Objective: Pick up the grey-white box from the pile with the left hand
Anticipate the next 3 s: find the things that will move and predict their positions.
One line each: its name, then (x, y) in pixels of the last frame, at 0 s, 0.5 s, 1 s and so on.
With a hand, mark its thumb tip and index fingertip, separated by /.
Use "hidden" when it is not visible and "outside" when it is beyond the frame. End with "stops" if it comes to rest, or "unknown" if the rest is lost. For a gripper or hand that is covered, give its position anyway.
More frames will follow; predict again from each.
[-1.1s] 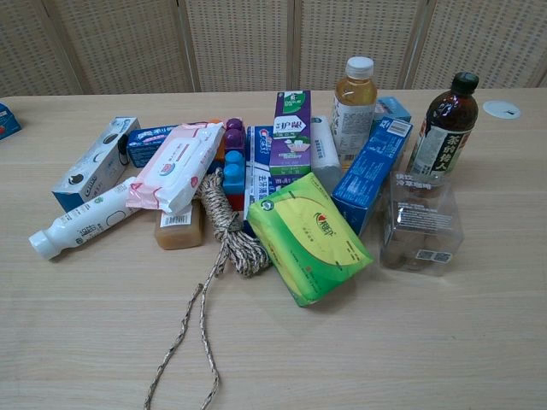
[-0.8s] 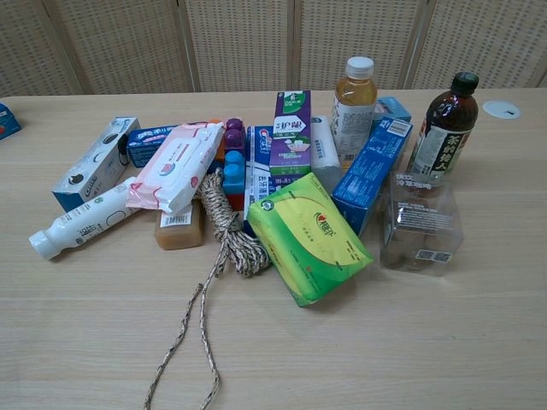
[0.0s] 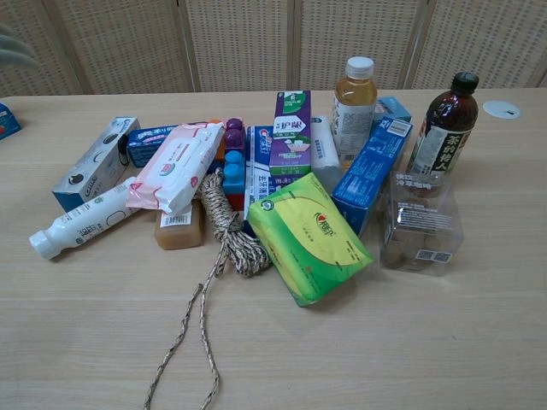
grey-white cookie box: (97, 162) (97, 162) (97, 162) (97, 162) (83, 155) (91, 120) (79, 68)
left robot hand: (0, 96)/(38, 65) (2, 155)/(103, 132) (37, 179)/(131, 158) (72, 187)/(136, 169) (55, 175)/(112, 161) (49, 129)/(111, 106) outside

